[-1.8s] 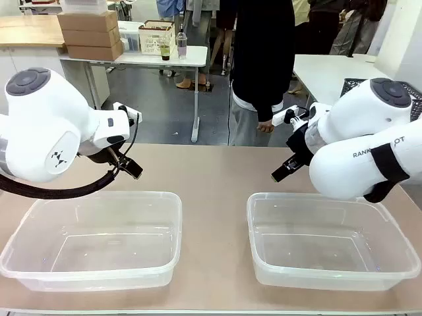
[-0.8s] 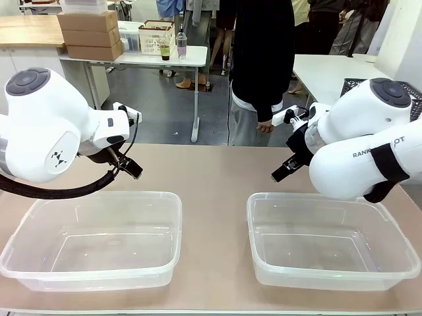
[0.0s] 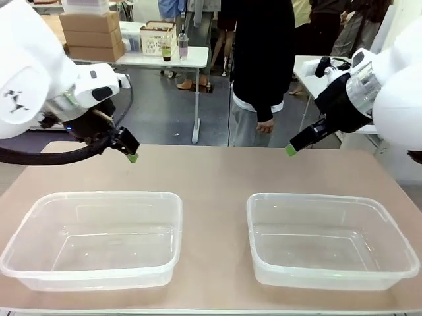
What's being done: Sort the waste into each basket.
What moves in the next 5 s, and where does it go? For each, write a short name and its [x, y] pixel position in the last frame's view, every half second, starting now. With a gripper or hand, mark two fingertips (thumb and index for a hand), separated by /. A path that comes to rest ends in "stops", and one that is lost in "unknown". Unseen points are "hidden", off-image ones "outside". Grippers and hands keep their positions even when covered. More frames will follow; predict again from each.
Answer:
dark gray perforated basket: hidden [382, 104] [365, 121] [351, 140] [347, 161] stops
flattened red can: hidden hidden hidden [336, 126] [336, 155] [336, 155] [336, 155] hidden hidden hidden [325, 144]
dented red can: hidden hidden hidden [357, 126] [357, 146] [357, 146] [357, 146] hidden hidden hidden [353, 151]
crushed bottle with pink label: hidden hidden hidden hidden [363, 179] [363, 179] [363, 179] [363, 179] [364, 178] [364, 178] [369, 164]
hand on the left: [273, 128]/[269, 133] [239, 120]/[235, 125] [216, 129]/[215, 135] [199, 134]/[198, 141] [207, 128]/[205, 135] outside outside outside outside [359, 167]/[353, 176] outside
hand on the right: outside outside outside [355, 115]/[366, 114] [360, 129]/[375, 135] outside outside outside outside outside [356, 148]/[366, 150]
robot's left gripper: [133, 161]/[103, 153] [144, 152]/[121, 147] [94, 99]/[100, 118] [100, 104]/[103, 123] [97, 102]/[99, 120] [70, 136]/[61, 150] [34, 173]/[10, 180] [33, 187]/outside [22, 209]/outside [25, 207]/outside [45, 235]/[4, 241]
robot's right gripper: [311, 141]/[286, 152] [297, 140]/[275, 142] [300, 103]/[300, 69] [298, 107]/[296, 73] [302, 106]/[301, 73] [233, 163]/[213, 138] [212, 195]/[182, 186] [205, 223]/[167, 221] [203, 221]/[165, 218] [201, 225]/[163, 222] [193, 234]/[162, 232]

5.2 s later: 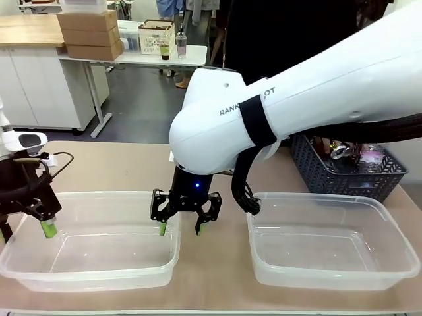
clear plastic bin: [98, 241] [105, 239] [108, 236] [110, 233] [111, 226] [113, 216] [126, 202] [167, 177] [179, 174] [196, 179] [230, 182]
flattened red can: [325, 144] [330, 148] [332, 150] hidden hidden hidden hidden hidden hidden [328, 146] [328, 145]
crushed black can: [339, 150] [337, 151] [339, 149] [335, 146] [334, 147] [341, 150] [346, 152] [349, 155] [343, 163] stops
dented red can: [353, 151] [347, 154] [343, 157] [343, 159] hidden hidden hidden hidden hidden [328, 142] [339, 154]
crushed bottle with pink label: [371, 159] [383, 163] [387, 164] [385, 164] [374, 166] [359, 167] [349, 171] [350, 177] [353, 179] stops
hand on the left: outside [343, 150]/[344, 163] [342, 149]/[339, 161] outside outside outside [351, 151]/[351, 160] [355, 146]/[344, 156] [336, 143]/[331, 154] [315, 129]/[311, 140] outside
hand on the right: [356, 148]/[366, 150] [347, 146]/[355, 151] [346, 144]/[353, 150] [363, 148]/[375, 150] [362, 147]/[380, 150] [343, 139]/[367, 151] [333, 135]/[357, 152] [333, 129]/[351, 143] [335, 131]/[344, 148] [331, 130]/[343, 150] [339, 134]/[353, 153]
robot's left gripper: [42, 243]/[22, 246] [41, 244]/[35, 245] [39, 236]/[37, 236] [40, 232]/[37, 233] [40, 219]/[38, 220] [44, 211]/[42, 212] [54, 205]/[52, 206] [102, 177]/[99, 178] [104, 179]/[101, 180] [124, 180]/[121, 181] [161, 181]/[159, 181]
robot's right gripper: [184, 237]/[173, 236] [184, 237]/[183, 237] [188, 237]/[185, 237] [188, 235]/[186, 235] [201, 210]/[199, 210] [203, 204]/[200, 204] [208, 198]/[205, 198] [251, 165]/[248, 165] [252, 164]/[250, 164] [273, 169]/[270, 169] [304, 180]/[301, 180]

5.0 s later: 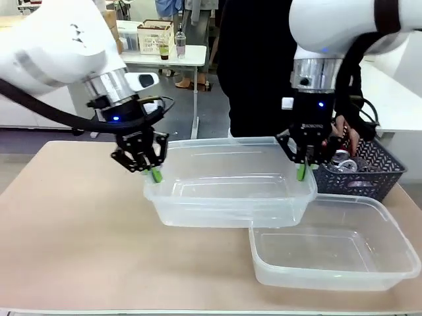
flattened red can: [328, 145] [328, 144] [332, 124] [290, 144] [248, 163] [214, 179] [214, 179] [211, 181] [201, 186] [192, 190] [192, 190]
crushed black can: [344, 165] [347, 158] [339, 151] [341, 139] [343, 127] [331, 114] [264, 101] [230, 149] [230, 175] [232, 183] [230, 183]
dented red can: [339, 154] [333, 151] [328, 150] [327, 150] [326, 149] [326, 149] [326, 149] [329, 140] [286, 112] [248, 106] [267, 184]
hand on the left: outside [359, 150]/[353, 161] outside outside outside [271, 97]/[273, 110] [244, 88]/[246, 105] [236, 119]/[226, 133] [242, 111]/[235, 122] [248, 97]/[246, 108] [248, 116]/[234, 130]
hand on the right: [339, 134]/[353, 153] [336, 125]/[348, 135] [338, 116]/[351, 122] [343, 109]/[357, 116] [349, 103]/[364, 110] [351, 102]/[367, 110] [344, 126]/[353, 135] [335, 130]/[343, 143] outside outside [349, 95]/[355, 100]

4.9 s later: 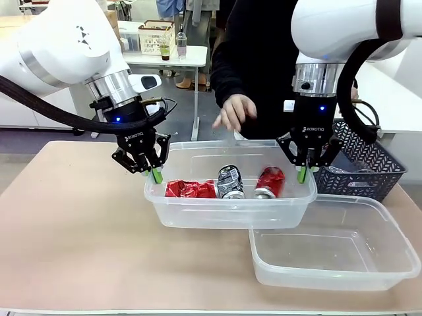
clear plastic bin: [231, 184] [231, 184] [229, 177] [222, 148] [220, 142] [220, 140] [219, 139] [217, 140] [216, 141] [215, 142] [212, 140]
flattened red can: [191, 190] [193, 191] [192, 184] [189, 156] [189, 151] [188, 149] [187, 148] [187, 149] stops
crushed black can: [230, 183] [231, 183] [230, 176] [223, 148] [221, 143] [220, 141] [219, 141] [218, 141] [217, 142] [216, 142] [214, 140]
dented red can: [269, 184] [260, 184] [256, 178] [247, 150] [244, 145] [242, 142] [241, 142] [241, 142] [239, 144] [238, 144] [236, 143]
hand on the left: [255, 117]/[239, 131] [220, 114]/[217, 127] [179, 100]/[188, 128] [157, 97]/[173, 135] [158, 101]/[174, 136] [158, 102]/[175, 136] [158, 101]/[174, 136] [155, 105]/[172, 138] [160, 104]/[171, 137] [161, 105]/[171, 137] [157, 103]/[169, 135]
hand on the right: [349, 95]/[355, 100] outside [281, 112]/[289, 127] [267, 96]/[267, 135] [265, 101]/[259, 135] [263, 103]/[255, 135] [261, 102]/[254, 135] [260, 102]/[253, 136] [258, 104]/[253, 136] stops
robot's left gripper: [161, 182]/[158, 183] [161, 182]/[158, 183] [161, 182]/[158, 182] [159, 138]/[156, 139] [160, 139]/[158, 139] [160, 136]/[158, 137] [165, 134]/[152, 138] [168, 115]/[145, 123] [163, 97]/[131, 110] stops
robot's right gripper: [304, 182]/[302, 182] [304, 182]/[302, 182] [304, 181]/[301, 181] [288, 142]/[286, 142] [280, 141]/[278, 141] [281, 139]/[279, 139] [284, 139]/[276, 138] [296, 123]/[275, 119] [306, 111]/[276, 101] stops

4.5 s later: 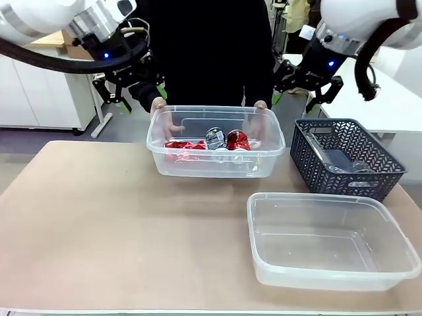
clear plastic bin: [215, 142] [212, 140] [209, 138] [170, 142] [107, 150] [57, 157] stops
clear plastic bin: [328, 242] [328, 242] [328, 242] [328, 242] [328, 242] [328, 242] [328, 242] [328, 242] [327, 240] [326, 237] [323, 232]
flattened red can: [186, 150] [184, 148] [182, 146] [147, 152] [91, 165] [46, 176] [42, 182] stops
crushed black can: [216, 142] [214, 140] [211, 138] [174, 143] [113, 152] [64, 159] [64, 164] stops
dented red can: [238, 144] [236, 143] [234, 141] [192, 141] [124, 142] [69, 144] stops
clear plastic bottle: [322, 156] [322, 156] [322, 156] [322, 156] [322, 156] [322, 156] [322, 156] [322, 156] [322, 156] [326, 157] [332, 156]
hand on the left: [161, 105]/[171, 137] [157, 103]/[169, 135] [153, 101]/[166, 133] [129, 105]/[140, 131] [91, 112]/[100, 131] [61, 118]/[67, 130] outside outside [338, 133]/[333, 147] [336, 150]/[338, 165] [341, 155]/[331, 164]
hand on the right: [258, 105]/[251, 136] [256, 104]/[250, 135] [254, 104]/[248, 134] outside outside outside outside outside [341, 167]/[367, 165] [330, 136]/[362, 155] [333, 135]/[359, 149]
robot's left gripper: [165, 98]/[133, 111] [165, 98]/[132, 111] [192, 107]/[152, 122] [266, 184]/[221, 193] [278, 194]/[234, 203] [266, 214]/[227, 220] [267, 225]/[229, 229] [271, 230]/[244, 233] [263, 234]/[249, 236] [252, 235]/[250, 235] [245, 227]/[243, 227]
robot's right gripper: [305, 113]/[274, 103] [306, 112]/[275, 102] [375, 126]/[335, 125] outside/[394, 179] outside/[395, 183] outside/[384, 216] [418, 243]/[376, 237] [406, 251]/[382, 247] [398, 245]/[383, 243] [393, 239]/[390, 239] [391, 235]/[389, 235]

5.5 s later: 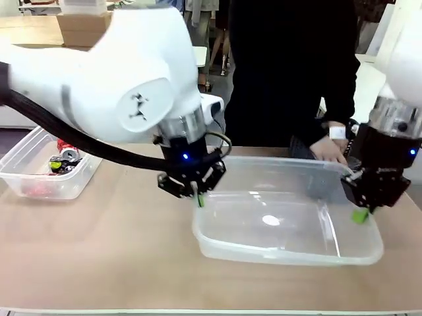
clear plastic bin: [286, 211] [234, 178] [225, 174] stops
clear plastic cup: hidden [359, 166] [364, 164] [366, 164] [362, 164] [325, 117] [245, 108] [223, 146] [202, 180] [199, 180] [196, 180]
clear plastic bottle: hidden [331, 155] [332, 155] [332, 152] [330, 153] [330, 151] [329, 151] [332, 137] [291, 72] [218, 109] [219, 154]
hand on the left: [345, 162]/[336, 166] outside [335, 128]/[334, 138] [333, 130]/[336, 139] [330, 129]/[328, 137] [301, 100]/[298, 120] [246, 108]/[232, 118] [229, 107]/[211, 101] [297, 70]/[291, 87] [220, 100]/[206, 115] [233, 97]/[223, 109]
hand on the right: [328, 135]/[343, 148] [350, 161]/[366, 163] [338, 142]/[351, 157] [340, 127]/[356, 131] [347, 147]/[367, 153] [336, 123]/[348, 128] [326, 132]/[341, 154] [327, 123]/[347, 142] outside [341, 167]/[357, 174] [329, 154]/[344, 163]
robot's left gripper: [201, 204]/[199, 204] [160, 176]/[159, 177] [153, 168]/[152, 168] stops
robot's right gripper: [360, 221]/[357, 221] [306, 183]/[303, 183] [289, 174]/[287, 173] stops

